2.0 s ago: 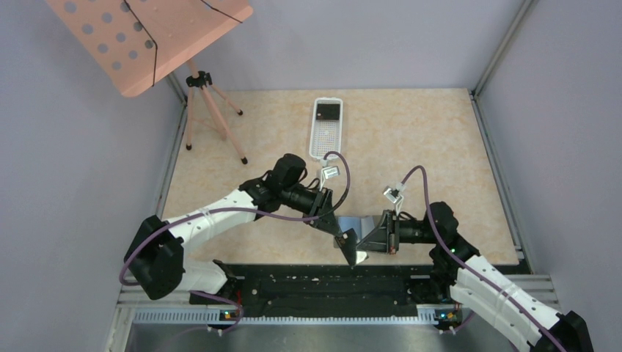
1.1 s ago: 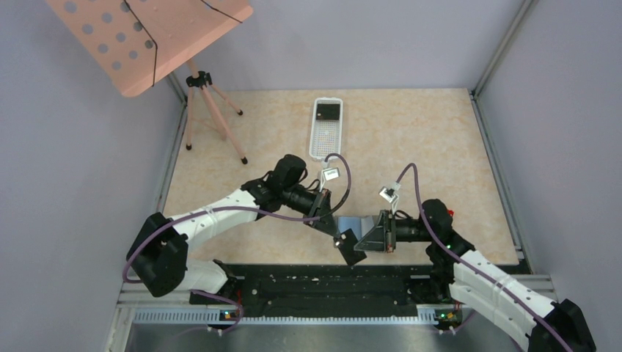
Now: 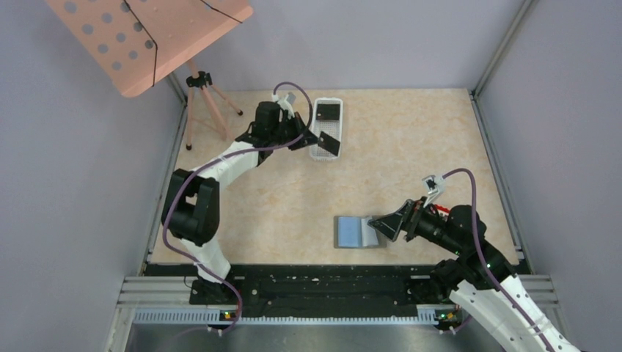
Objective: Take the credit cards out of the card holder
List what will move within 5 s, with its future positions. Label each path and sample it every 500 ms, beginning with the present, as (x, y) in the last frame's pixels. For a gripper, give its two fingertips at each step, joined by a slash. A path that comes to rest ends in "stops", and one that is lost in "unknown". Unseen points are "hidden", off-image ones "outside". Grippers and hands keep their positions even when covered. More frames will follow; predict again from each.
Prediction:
black credit card: (328, 144) (326, 116) (325, 116) (325, 120) (325, 124) (326, 126) (327, 123) (326, 121) (324, 112) (322, 102) (325, 103)
robot's left gripper: (319, 141)/(319, 141) (316, 113)/(316, 113) (316, 115)/(316, 115) (315, 124)/(315, 124) (316, 122)/(316, 122) (316, 124)/(316, 124) (317, 122)/(317, 122) (316, 118)/(316, 118) (316, 118)/(316, 118) (313, 106)/(313, 106) (316, 105)/(316, 105)
robot's right gripper: (369, 220)/(383, 216) (368, 219)/(384, 217) (364, 214)/(382, 215) (364, 210)/(381, 212) (362, 208)/(379, 211) (359, 207)/(376, 209) stops

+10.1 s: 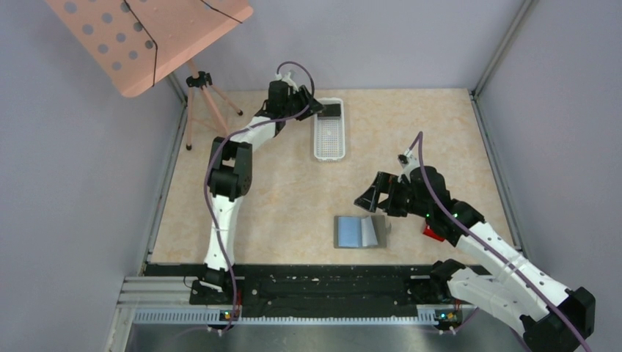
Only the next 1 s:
robot's left gripper: (318, 111)/(324, 107) (308, 124)/(325, 122) (292, 163)/(309, 167)
robot's right gripper: (356, 201)/(377, 204) (373, 185)/(397, 188) (391, 177)/(414, 181)

